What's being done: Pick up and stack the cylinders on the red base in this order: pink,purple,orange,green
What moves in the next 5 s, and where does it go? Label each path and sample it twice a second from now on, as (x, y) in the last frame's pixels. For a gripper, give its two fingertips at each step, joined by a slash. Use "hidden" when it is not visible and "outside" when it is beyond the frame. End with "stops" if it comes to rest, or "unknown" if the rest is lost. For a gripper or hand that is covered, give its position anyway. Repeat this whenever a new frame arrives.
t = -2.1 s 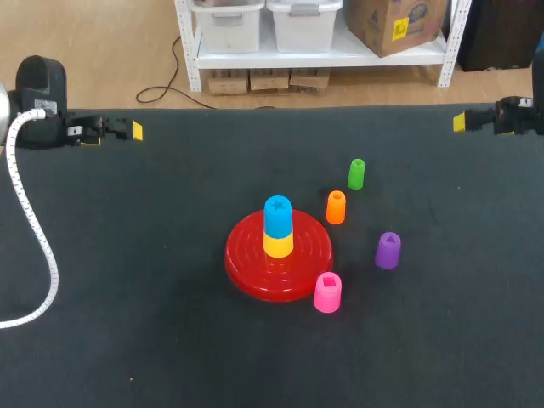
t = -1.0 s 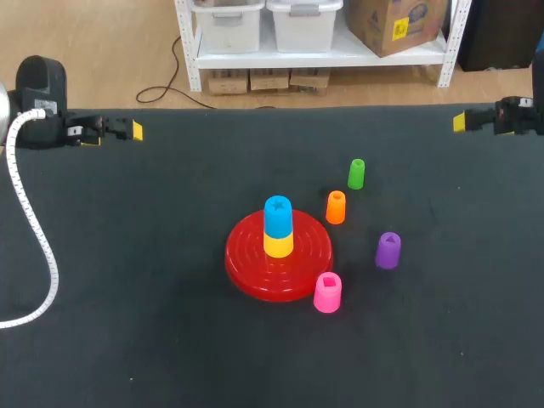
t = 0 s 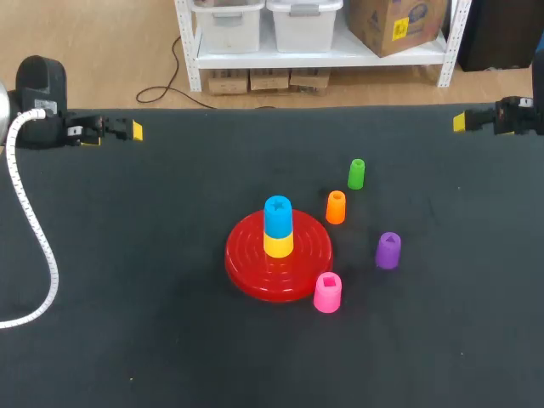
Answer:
robot's left gripper: (99, 140)/(138, 136) (99, 140)/(138, 136) (99, 140)/(138, 136) (125, 137)/(160, 145) (122, 129)/(141, 156) (121, 129)/(137, 157) stops
robot's right gripper: (457, 126)/(495, 129) (457, 126)/(495, 129) (457, 126)/(495, 129) (457, 126)/(495, 129) (457, 126)/(495, 129) (457, 126)/(495, 129) (457, 126)/(495, 129) (457, 126)/(495, 129) (456, 127)/(494, 129) (374, 161)/(409, 141) (341, 232)/(372, 202)

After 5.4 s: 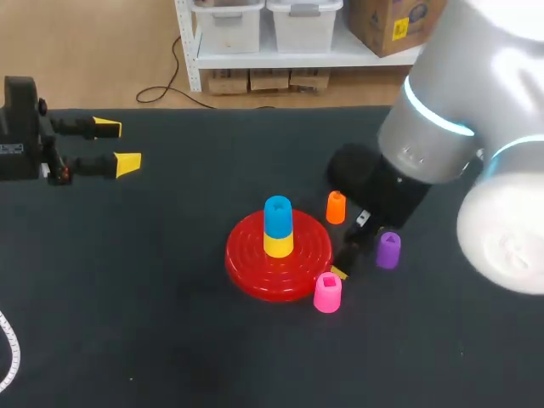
robot's right gripper: (341, 272)/(367, 235) (345, 292)/(371, 252) (343, 297)/(368, 256) (342, 297)/(368, 256) (344, 303)/(369, 261) (325, 303)/(351, 260) (325, 291)/(342, 265) (325, 300)/(342, 273) (326, 298)/(340, 276) (323, 295)/(337, 274) (321, 294)/(336, 272)

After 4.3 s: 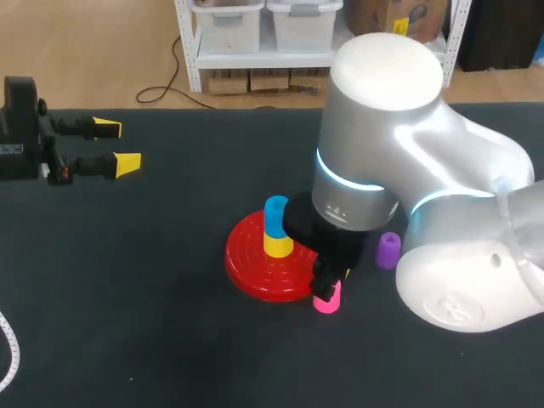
pink cylinder: (327, 292) (327, 292) (327, 292) (326, 283) (325, 272) (319, 236) (302, 191) (282, 191) (275, 193) (277, 197) (279, 201)
robot's right gripper: (326, 297)/(339, 277) (321, 293)/(336, 272) (322, 293)/(336, 272) (323, 291)/(336, 272) (324, 290)/(335, 274) (318, 234)/(330, 218) (300, 181)/(312, 165) (278, 184)/(290, 169) (268, 187)/(280, 173) (271, 188)/(283, 173) (274, 198)/(286, 184)

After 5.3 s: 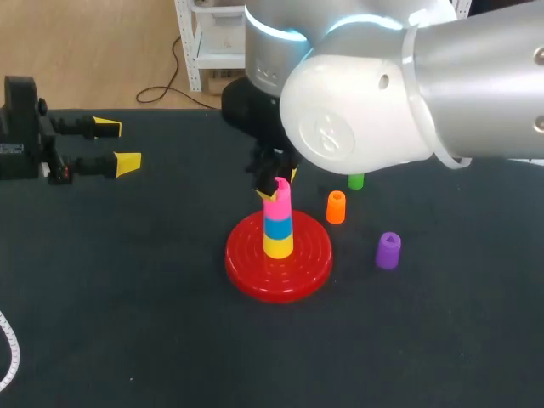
purple cylinder: (388, 251) (388, 251) (388, 251) (388, 251) (388, 251) (388, 251) (388, 251) (388, 251) (386, 244) (373, 211) (360, 177)
robot's right gripper: (272, 196)/(285, 181) (279, 180)/(314, 143) (339, 212)/(378, 177) (379, 250)/(421, 220) (385, 255)/(428, 231) (377, 246)/(419, 222) (379, 248)/(423, 226) (375, 249)/(418, 228) (382, 245)/(404, 235) (384, 243)/(399, 235) (374, 195)/(389, 187)

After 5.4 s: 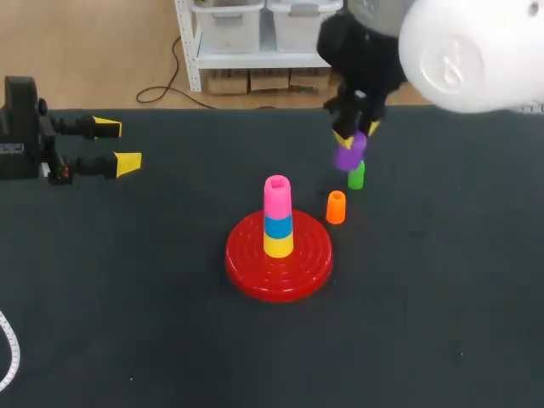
purple cylinder: (350, 150) (312, 156) (283, 160) (287, 162) (288, 166) (282, 168) (278, 171) stops
robot's right gripper: (347, 144)/(363, 135) (305, 148)/(319, 136) (282, 152)/(296, 141) (285, 154)/(299, 143) (287, 158)/(301, 147) (276, 161)/(290, 149) (273, 163)/(287, 152) (269, 166)/(283, 154) (270, 165)/(283, 153) (273, 173)/(287, 161) (261, 152)/(290, 127)

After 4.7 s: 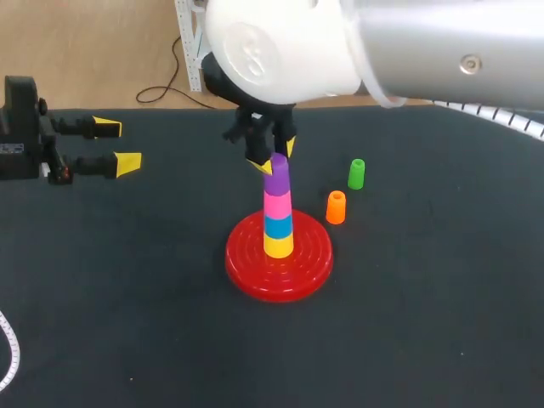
robot's right gripper: (270, 170)/(284, 158) (267, 137)/(310, 103) (324, 151)/(372, 122) (332, 182)/(378, 158) (331, 183)/(376, 159) (336, 182)/(381, 163) (326, 193)/(366, 171) (328, 193)/(368, 171) (323, 189)/(360, 164) (328, 201)/(362, 176) (327, 212)/(361, 184)

